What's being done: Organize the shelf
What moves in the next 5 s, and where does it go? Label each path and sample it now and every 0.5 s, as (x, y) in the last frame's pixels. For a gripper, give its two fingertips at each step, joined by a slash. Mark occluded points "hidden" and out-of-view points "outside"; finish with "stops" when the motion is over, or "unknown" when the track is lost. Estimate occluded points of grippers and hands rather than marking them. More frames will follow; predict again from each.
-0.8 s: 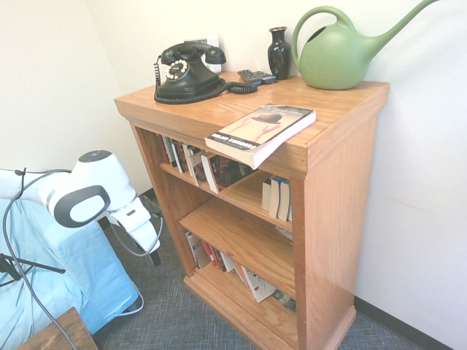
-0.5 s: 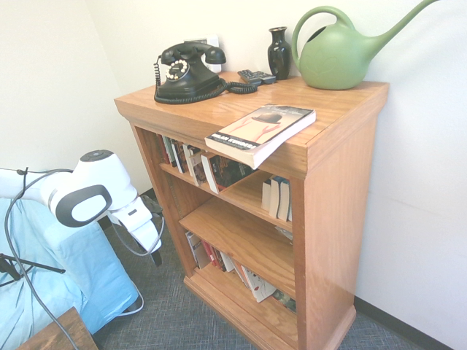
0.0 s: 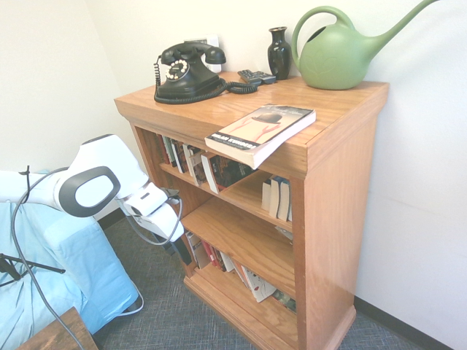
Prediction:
paperback book with bowler hat cover: (261, 131) (261, 131) (261, 131) (261, 131) (261, 131) (261, 131) (261, 131) (263, 131) (264, 130) (265, 129) (246, 139)
gripper: (188, 260)/(173, 251) (207, 246)/(195, 247) (221, 209)/(220, 227) (213, 162)/(220, 193) (203, 141)/(211, 175) (199, 128)/(208, 163) (223, 118)/(230, 153) (243, 113)/(249, 148) (248, 105)/(254, 141) (252, 119)/(255, 139) (253, 132)/(254, 138)

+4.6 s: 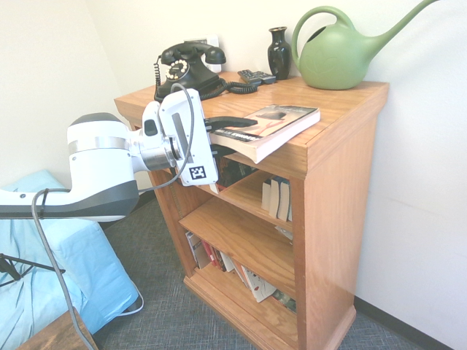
paperback book with bowler hat cover: (266, 128) (242, 142) (218, 155) (195, 172) (187, 194) (195, 202) (207, 194) (212, 189) (213, 188) (222, 185) (228, 179)
gripper: (252, 121)/(255, 138) (253, 134)/(253, 137) (223, 139)/(223, 142) (176, 178)/(177, 180) (173, 203)/(172, 204) (185, 210)/(184, 211) (198, 203)/(196, 203) (203, 197)/(202, 197) (203, 194)/(202, 194) (212, 201)/(211, 201) (223, 182)/(221, 182)

